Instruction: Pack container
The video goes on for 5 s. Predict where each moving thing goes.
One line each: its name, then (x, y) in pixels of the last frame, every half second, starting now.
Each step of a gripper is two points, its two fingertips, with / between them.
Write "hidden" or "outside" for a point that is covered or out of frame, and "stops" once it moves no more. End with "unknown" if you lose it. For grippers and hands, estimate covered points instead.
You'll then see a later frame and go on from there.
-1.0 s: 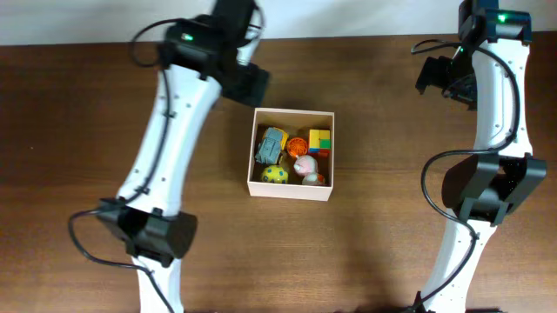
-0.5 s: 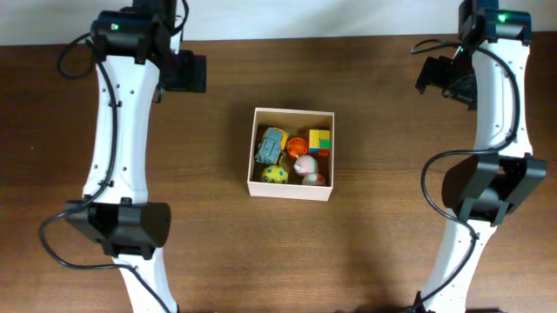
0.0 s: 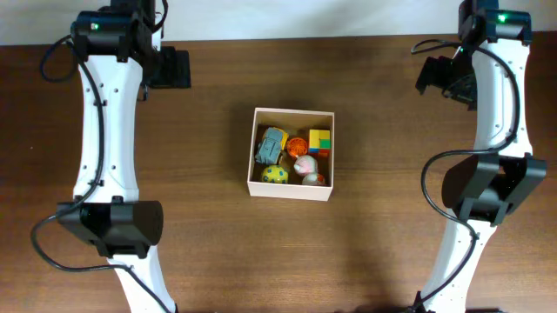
robot's left gripper: (133, 82)/(181, 80) (133, 82)/(181, 80) (133, 78)/(181, 75) (126, 27)/(179, 18) (114, 86)/(166, 79) (122, 166)/(171, 160) (134, 190)/(180, 185) (134, 198)/(181, 195) stops

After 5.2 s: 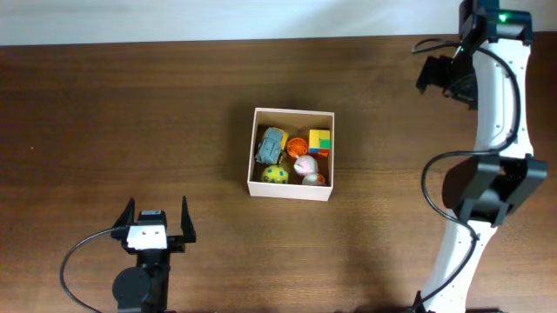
robot's right gripper: (423, 90)/(465, 104) (439, 75)/(493, 92) (429, 99)/(482, 112) (411, 147)/(457, 153) (406, 173)/(450, 175) (395, 186)/(437, 187) (392, 190)/(434, 191) stops

